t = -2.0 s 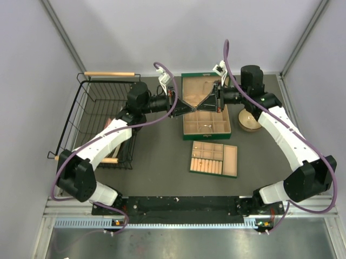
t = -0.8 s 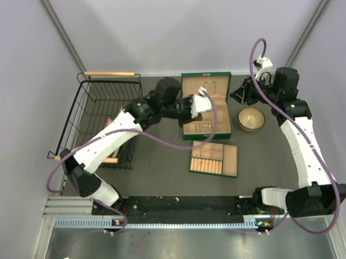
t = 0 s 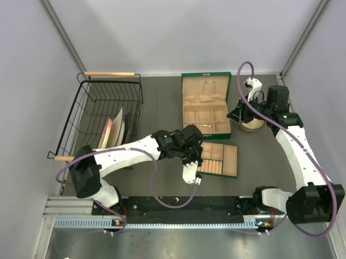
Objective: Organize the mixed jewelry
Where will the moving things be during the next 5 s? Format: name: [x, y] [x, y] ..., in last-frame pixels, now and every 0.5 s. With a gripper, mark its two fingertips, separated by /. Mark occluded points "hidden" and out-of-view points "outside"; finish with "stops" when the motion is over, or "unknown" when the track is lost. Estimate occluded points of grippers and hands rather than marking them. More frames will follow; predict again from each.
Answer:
robot's left gripper: [201, 150]/[201, 150] [195, 156]/[195, 156] [194, 161]/[194, 161] [195, 161]/[195, 161] [193, 160]/[193, 160] [193, 161]/[193, 161] [193, 162]/[193, 162] [194, 162]/[194, 162] [194, 163]/[194, 163] [198, 160]/[193, 162] [195, 154]/[186, 156]
robot's right gripper: [228, 115]/[231, 113] [226, 116]/[228, 115] [225, 117]/[227, 115] [224, 117]/[227, 116] [224, 118]/[227, 116] [224, 118]/[227, 116] [225, 117]/[228, 116] [226, 117]/[228, 116] [226, 118]/[228, 117] [226, 118]/[228, 117] [228, 124]/[231, 122]

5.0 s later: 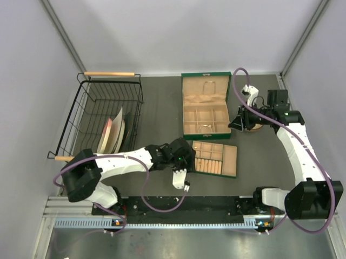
small gold ring: hidden hidden [194, 162] [194, 162] [194, 162] [194, 162] [193, 161] [190, 156] [188, 143] [187, 125] [187, 119]
beige compartment tray with green rim: [213, 159] [213, 159] [213, 159] [213, 159] [213, 159] [213, 159] [212, 158] [210, 153] [209, 138] [207, 121] [207, 114]
robot's left gripper: [195, 153]/[186, 155] [189, 128]/[184, 138] [155, 111]/[160, 121] [137, 95]/[147, 100] [137, 91]/[147, 96] [137, 90]/[147, 94] [138, 88]/[148, 92] [138, 88]/[148, 92] [141, 88]/[150, 92] [142, 89]/[152, 93] [145, 90]/[153, 94]
robot's right gripper: [229, 125]/[232, 123] [229, 151]/[235, 140] [228, 163]/[233, 151] [226, 175]/[228, 163] [224, 179]/[224, 168] [224, 175]/[224, 171] [224, 175]/[224, 175] [222, 171]/[222, 171] [223, 154]/[223, 154] [220, 135]/[220, 135] [219, 128]/[219, 128]

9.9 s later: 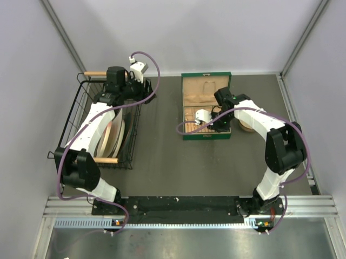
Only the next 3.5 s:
green jewelry box with hinged lid: [207, 106] [207, 106] [207, 106] [207, 108] [207, 117] [207, 121] stops
robot's left gripper: [148, 91]/[156, 95] [157, 90]/[164, 94] [174, 81]/[182, 88] [188, 77]/[193, 86] [186, 99]/[190, 108] [191, 106]/[198, 119] [201, 114]/[208, 127] [191, 111]/[200, 125]
robot's right gripper: [218, 132]/[218, 129] [217, 128]/[218, 119] [223, 119]/[230, 109] [224, 125]/[232, 115] [228, 122]/[237, 111] [228, 117]/[238, 108] [235, 117]/[247, 110] [245, 113]/[262, 108]

